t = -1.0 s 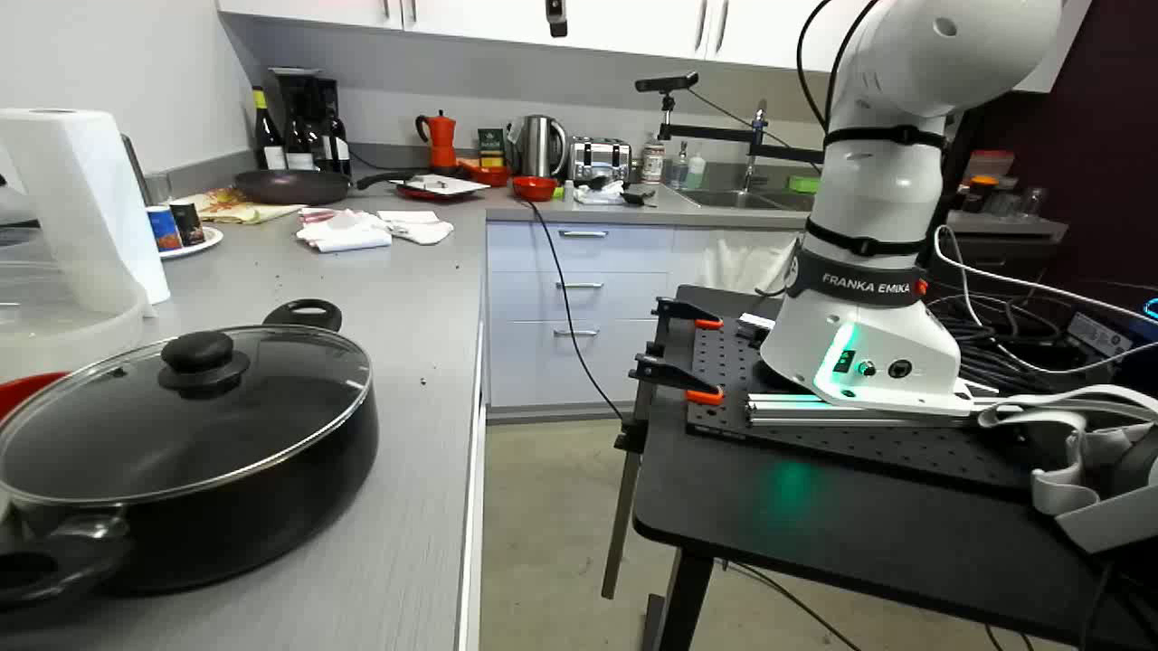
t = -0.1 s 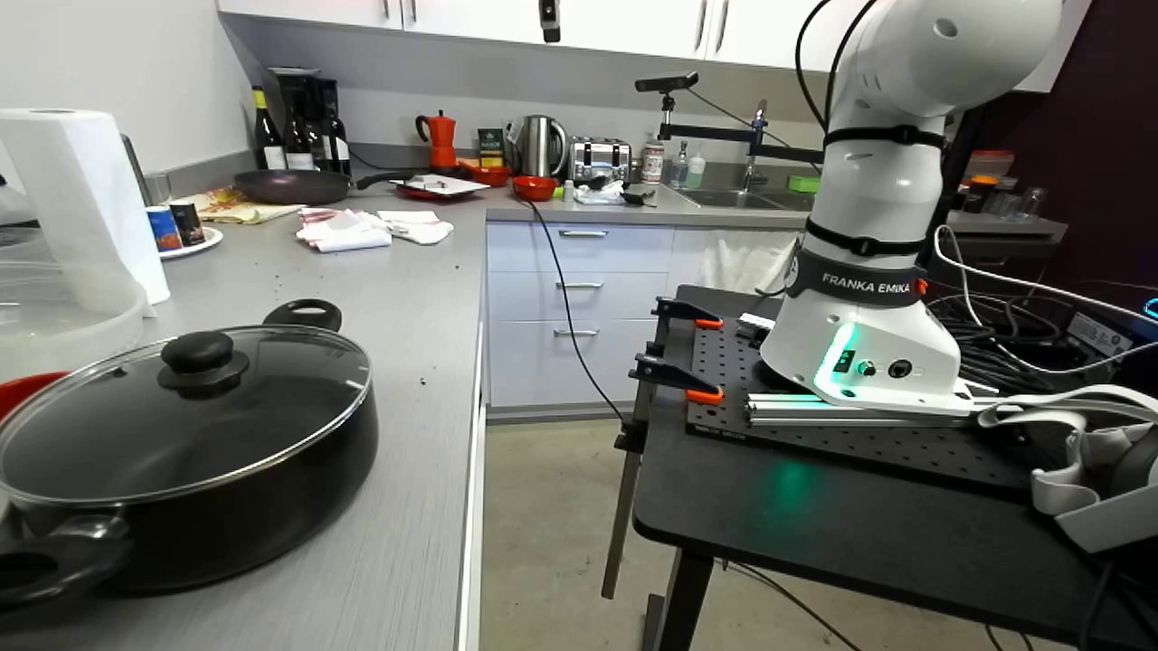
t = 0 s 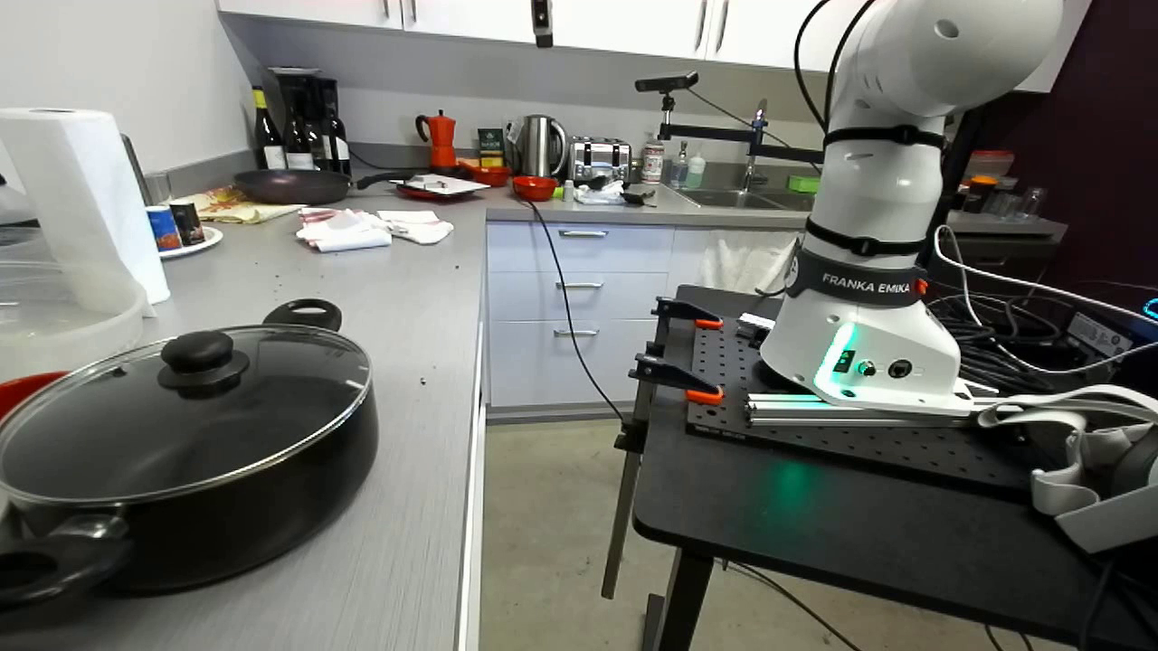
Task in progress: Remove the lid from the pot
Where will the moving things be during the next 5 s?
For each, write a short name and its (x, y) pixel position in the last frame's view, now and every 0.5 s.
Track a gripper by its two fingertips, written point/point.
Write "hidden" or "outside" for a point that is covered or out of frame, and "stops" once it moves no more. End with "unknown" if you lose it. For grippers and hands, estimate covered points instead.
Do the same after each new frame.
gripper: (545, 47)/(544, 37) (475, 96)/(477, 95) (402, 136)/(407, 141) (347, 190)/(354, 197) (315, 248)/(330, 259) (275, 274)/(302, 290) (231, 305)/(264, 324) (194, 331)/(230, 349) (175, 348)/(209, 365) (176, 354)/(196, 364) (176, 352)/(196, 362)

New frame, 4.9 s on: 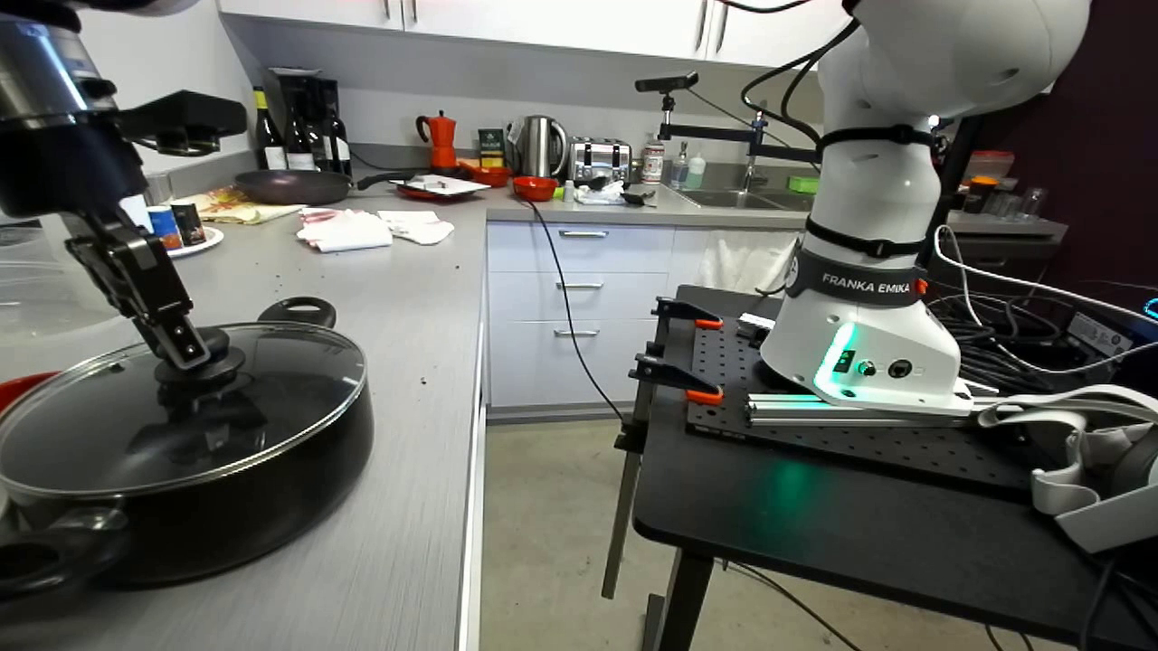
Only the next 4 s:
glass lid with black knob: (179, 405) (164, 364) (170, 277) (243, 212) (299, 192) (343, 223) (350, 275) (356, 312) (353, 324)
gripper: (176, 353)/(196, 363) (163, 316)/(184, 325) (173, 230)/(187, 238) (245, 174)/(249, 179) (303, 161)/(299, 162) (344, 199)/(338, 201) (354, 251)/(346, 255) (356, 288)/(350, 294) (354, 297)/(349, 304)

